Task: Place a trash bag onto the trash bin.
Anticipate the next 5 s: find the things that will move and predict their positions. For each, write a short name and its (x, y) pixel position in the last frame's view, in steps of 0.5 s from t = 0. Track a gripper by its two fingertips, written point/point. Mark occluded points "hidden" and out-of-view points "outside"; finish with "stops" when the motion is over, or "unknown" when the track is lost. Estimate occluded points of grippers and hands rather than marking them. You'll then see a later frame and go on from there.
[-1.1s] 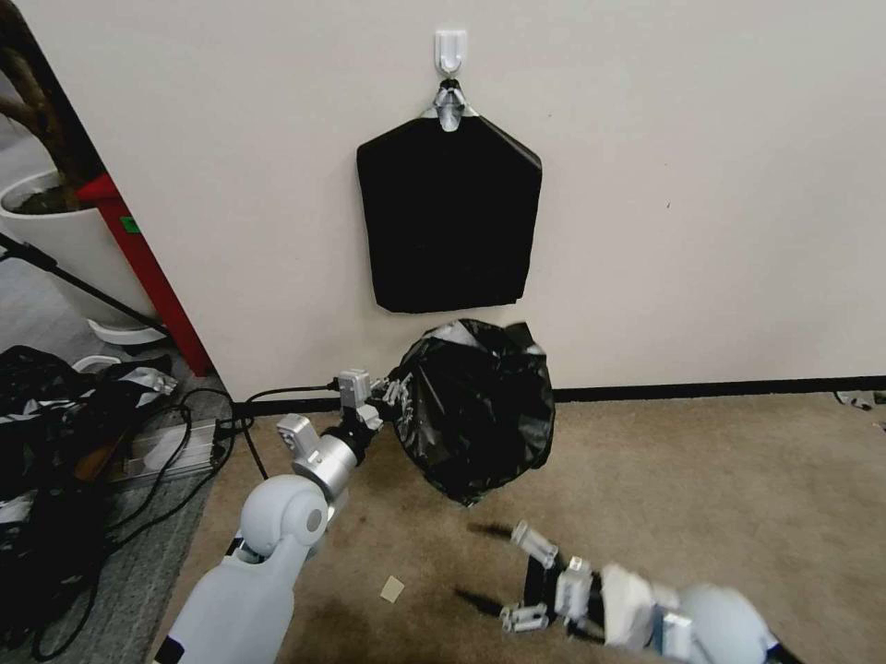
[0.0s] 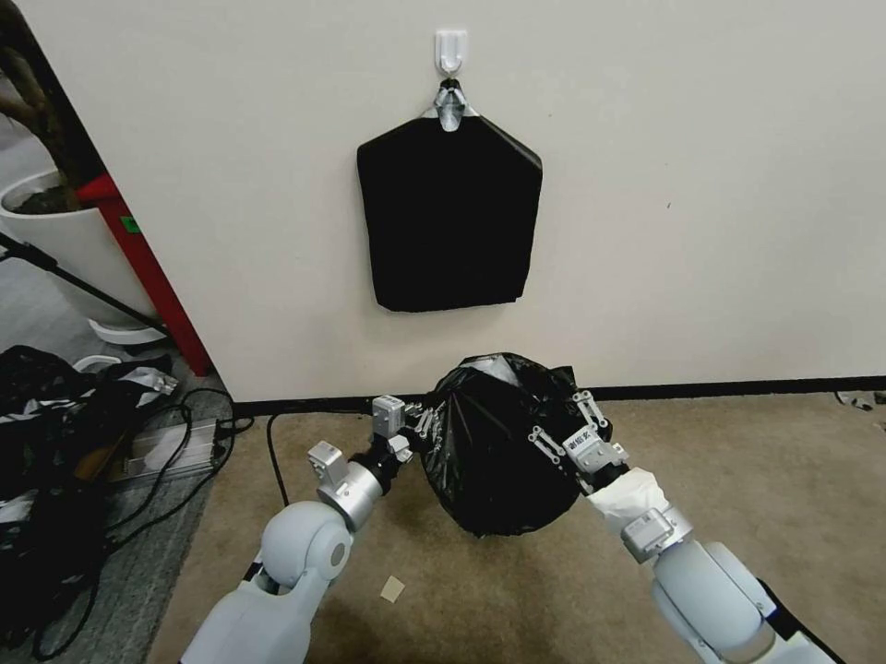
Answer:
black trash bag: (501, 443) (504, 446) (508, 450) (512, 467) (524, 483) (505, 451) (488, 421) (500, 428) (513, 436) (519, 440) (523, 444)
round white trash bin: (500, 445) (504, 448) (508, 452) (511, 472) (522, 489) (504, 454) (488, 423) (500, 431) (513, 438) (518, 443) (522, 447)
robot's left gripper: (448, 388)/(451, 389) (454, 390)/(457, 391) (455, 395)/(458, 397) (459, 403)/(462, 406) (480, 418)/(482, 421) (455, 394)/(458, 396) (425, 374)/(429, 374) (431, 375)/(434, 375) (451, 380)/(454, 381) (462, 385)/(466, 387) (462, 384)/(465, 385)
robot's right gripper: (548, 372)/(517, 398) (554, 371)/(530, 390) (548, 364)/(548, 364) (561, 361)/(560, 361) (557, 372)/(554, 375) (589, 362)/(572, 395) (574, 328)/(520, 338) (511, 392)/(491, 388) (498, 413)/(498, 413) (507, 430)/(507, 430) (530, 409)/(530, 409)

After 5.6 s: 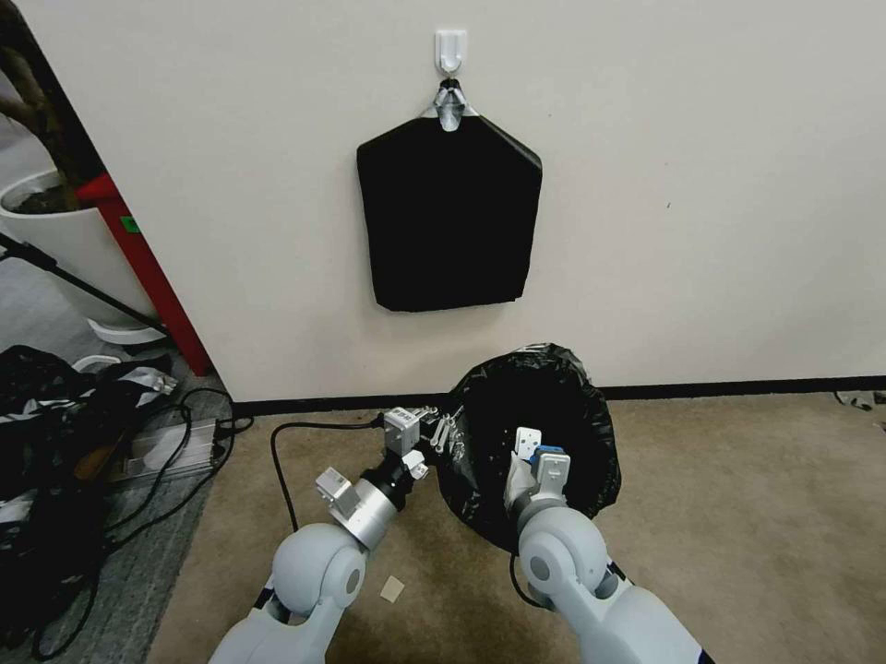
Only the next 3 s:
black trash bag: (529, 448) (502, 460) (474, 471) (453, 480) stops
round white trash bin: (527, 451) (500, 464) (473, 478) (451, 488) stops
robot's left gripper: (466, 387)/(470, 389) (474, 390)/(477, 392) (417, 406)/(420, 406) (390, 459)/(397, 457) (342, 401)/(381, 398) (283, 350)/(346, 351) (284, 350)/(347, 350)
robot's right gripper: (495, 440)/(495, 440) (525, 428)/(524, 428) (513, 395)/(486, 398) (543, 379)/(479, 389) (600, 357)/(529, 359) (732, 372)/(645, 363) (729, 371)/(642, 362)

